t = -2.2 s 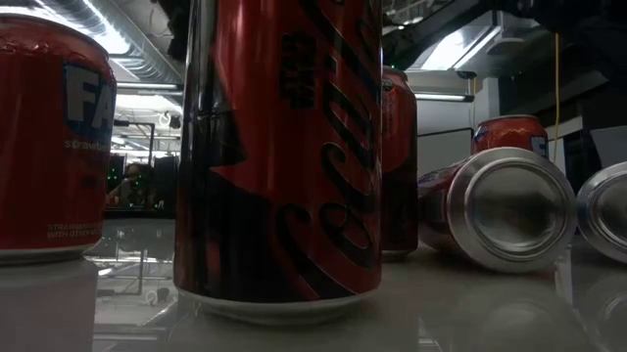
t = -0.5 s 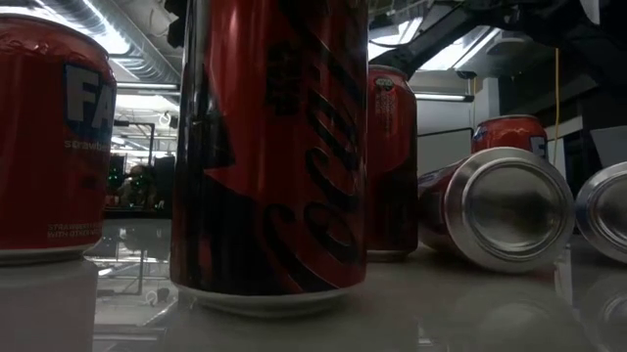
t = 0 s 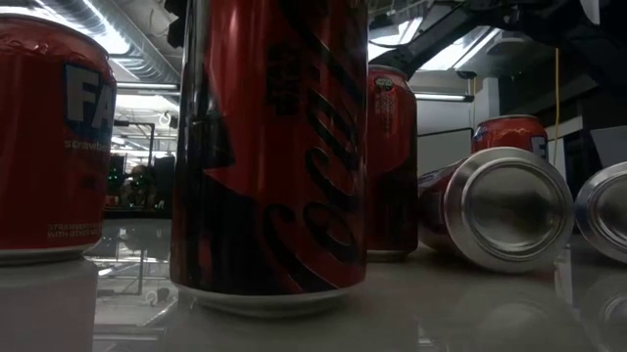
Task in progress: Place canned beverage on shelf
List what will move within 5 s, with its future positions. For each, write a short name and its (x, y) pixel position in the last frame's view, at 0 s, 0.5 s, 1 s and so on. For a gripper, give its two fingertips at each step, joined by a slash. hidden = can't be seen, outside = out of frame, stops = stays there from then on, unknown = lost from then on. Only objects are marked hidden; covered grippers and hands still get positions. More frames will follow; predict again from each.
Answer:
slim blue energy drink can: hidden hidden hidden hidden (429, 29) (435, 85) (442, 154) (441, 164) stops
black robot gripper: (348, 90)/(328, 86) (348, 88)/(331, 84) outside outside outside outside (436, 118)/(447, 116) (434, 132)/(446, 129) stops

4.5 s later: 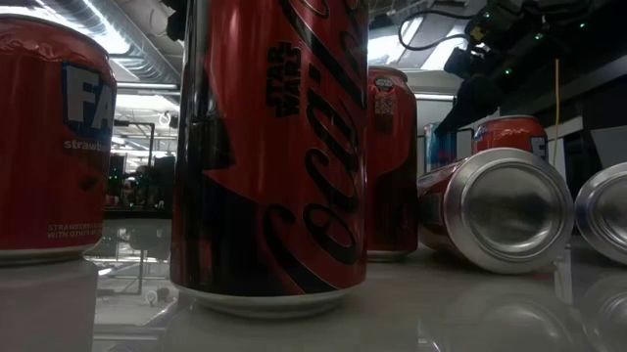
black robot gripper: (434, 133)/(446, 129) (432, 129)/(446, 126) (428, 113)/(450, 114) (423, 90)/(456, 96) (417, 67)/(463, 79) (418, 47)/(458, 54) (441, 42)/(477, 51) (476, 59)/(504, 59) (494, 100)/(525, 92) (508, 112)/(538, 115) (494, 124)/(530, 128)

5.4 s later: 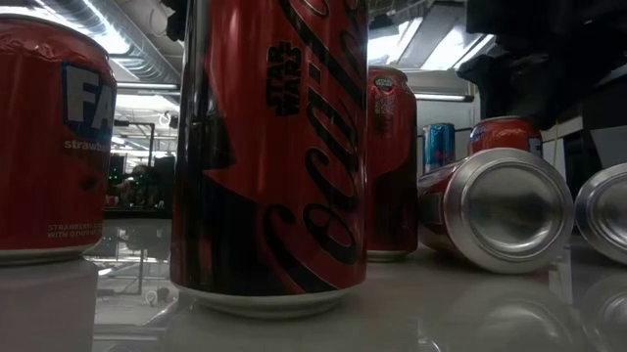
red Fanta can: (506, 178) (508, 177) (499, 176) (482, 162) (441, 110) hidden hidden hidden hidden hidden hidden
black robot gripper: (492, 125)/(534, 130) (500, 124)/(550, 129) (491, 124)/(527, 134) (476, 108)/(497, 123) (432, 52)/(444, 68) (395, 75)/(408, 88) (358, 98)/(372, 108) (341, 108)/(355, 115) (338, 108)/(353, 115) (336, 107)/(352, 115) (328, 106)/(351, 112)

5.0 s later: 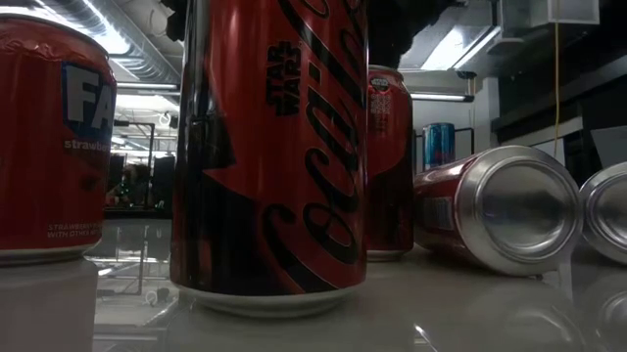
black robot gripper: (328, 106)/(351, 112) (360, 114)/(382, 117) (370, 117)/(392, 119) (366, 116)/(388, 119) (362, 115)/(384, 118) (367, 83)/(394, 86) (419, 62)/(435, 71) (430, 100)/(447, 110) (441, 139)/(460, 149) (447, 157)/(466, 164) (451, 169)/(469, 172)

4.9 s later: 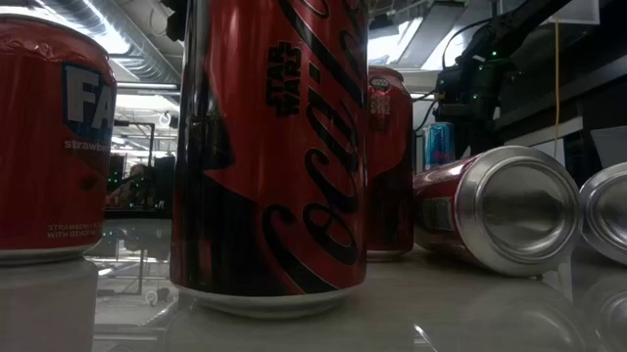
red Fanta can: hidden hidden hidden hidden hidden hidden hidden hidden (496, 172) (513, 157) (514, 136)
black robot gripper: (451, 168)/(469, 171) (451, 170)/(469, 173) (451, 171)/(469, 174) (454, 173)/(468, 175) (456, 173)/(468, 175) (457, 173)/(468, 175) (457, 173)/(468, 175) (466, 168)/(478, 169) (480, 151)/(493, 149) (503, 129)/(515, 126) (508, 104)/(520, 101)

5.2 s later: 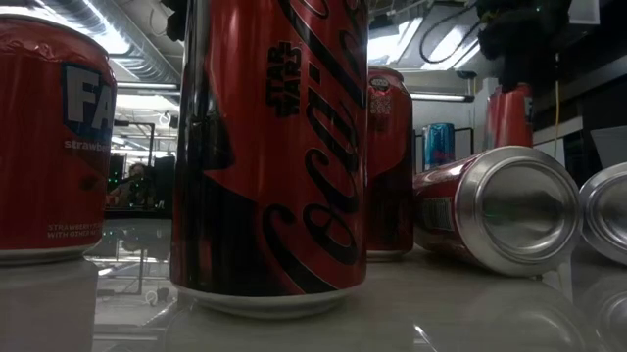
red Fanta can: (509, 127) (465, 102) (419, 128) hidden hidden hidden hidden hidden hidden hidden hidden
black robot gripper: (505, 94)/(517, 90) (467, 63)/(483, 65) (413, 88)/(430, 90) (398, 107)/(415, 113) (386, 122)/(403, 131) (384, 121)/(407, 132) (381, 119)/(411, 128) stops

